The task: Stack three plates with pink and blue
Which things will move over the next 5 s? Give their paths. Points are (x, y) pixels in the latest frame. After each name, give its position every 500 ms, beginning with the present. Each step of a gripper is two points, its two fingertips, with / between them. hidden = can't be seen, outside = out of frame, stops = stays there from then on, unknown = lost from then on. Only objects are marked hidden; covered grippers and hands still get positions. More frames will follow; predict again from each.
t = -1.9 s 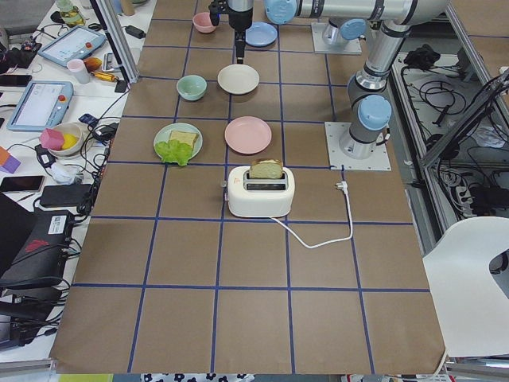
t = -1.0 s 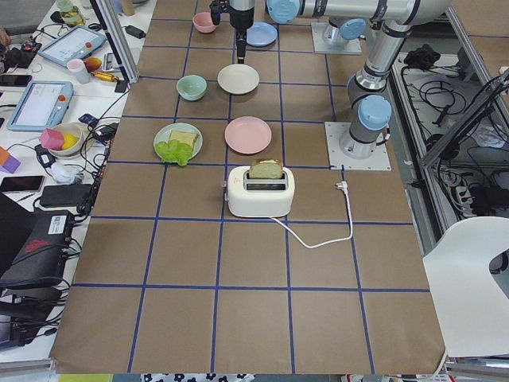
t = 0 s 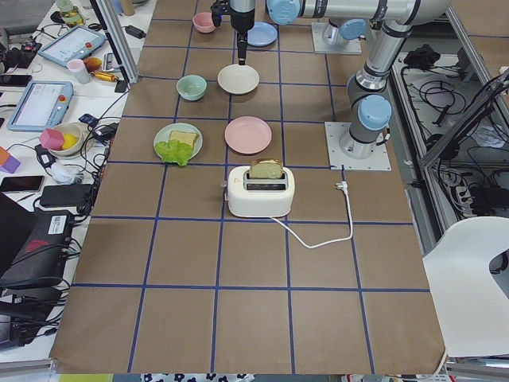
pink plate: (248, 135) (248, 135) (248, 135) (248, 135) (249, 135) (250, 135) (250, 135) (247, 123) (243, 110) (242, 97) (242, 84)
robot's left gripper: (242, 65)/(243, 50) (243, 66)/(243, 50) (243, 69)/(243, 53) (249, 93)/(248, 78) (254, 116)/(253, 101) (254, 125)/(254, 112) (252, 122)/(252, 120) (249, 111)/(249, 110) (244, 91)/(244, 91) (241, 66)/(241, 65) (242, 59)/(242, 58)
robot's right gripper: (234, 12)/(234, 1) (234, 11)/(234, 0) (234, 8)/outside (236, 4)/outside outside outside outside outside (255, 5)/outside (259, 13)/(255, 6) (258, 18)/(256, 13)

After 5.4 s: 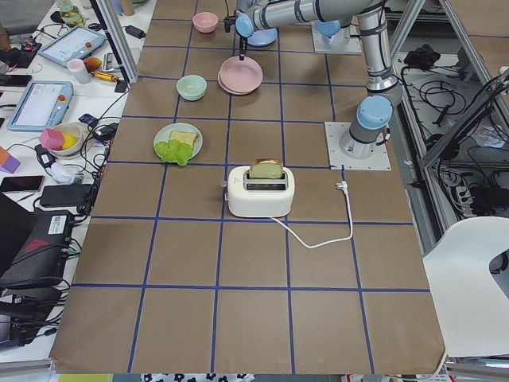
robot's left gripper: (241, 61)/(241, 60) (240, 63)/(240, 62) (237, 60)/(236, 53) (227, 58)/(225, 47) (220, 61)/(218, 47) (231, 50)/(228, 35) (243, 56)/(240, 41) stops

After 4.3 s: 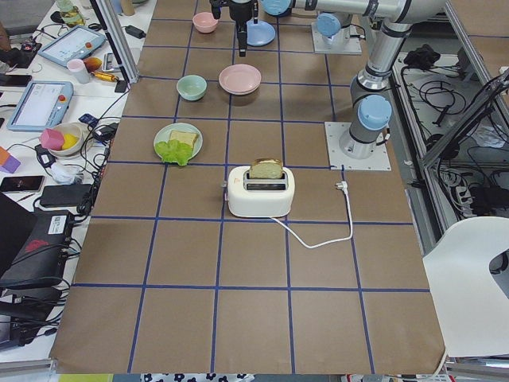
blue plate: (257, 33) (255, 31) (254, 29) (250, 34) (244, 44) (241, 56) (242, 67) (241, 71) (240, 75) stops
robot's right gripper: (256, 25)/(256, 25) (256, 22)/(256, 21) (256, 18)/(256, 18) (253, 23)/(253, 22) (249, 30)/(249, 30) (247, 47)/(247, 46) (249, 57)/(250, 56) (247, 63)/(247, 63) (247, 65)/(247, 64) (241, 63)/(245, 58) (231, 51)/(236, 44)

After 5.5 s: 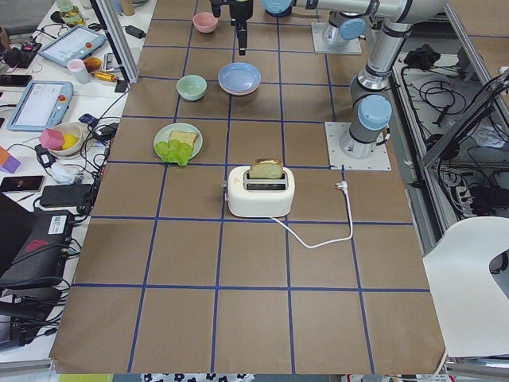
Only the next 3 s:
robot's right gripper: (234, 29)/(235, 20) (245, 4)/outside outside outside outside stops

